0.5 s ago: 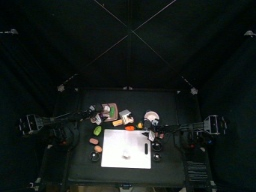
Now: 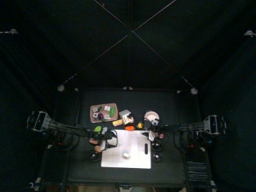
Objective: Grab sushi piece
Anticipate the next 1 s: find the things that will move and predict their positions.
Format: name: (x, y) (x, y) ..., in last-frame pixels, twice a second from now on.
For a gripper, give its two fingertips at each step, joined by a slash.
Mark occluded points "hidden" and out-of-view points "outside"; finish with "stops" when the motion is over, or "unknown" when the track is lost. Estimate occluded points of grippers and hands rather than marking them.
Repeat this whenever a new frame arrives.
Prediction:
robot's left gripper: (116, 131)/(116, 140) (124, 146)/(122, 155) (127, 151)/(124, 161)

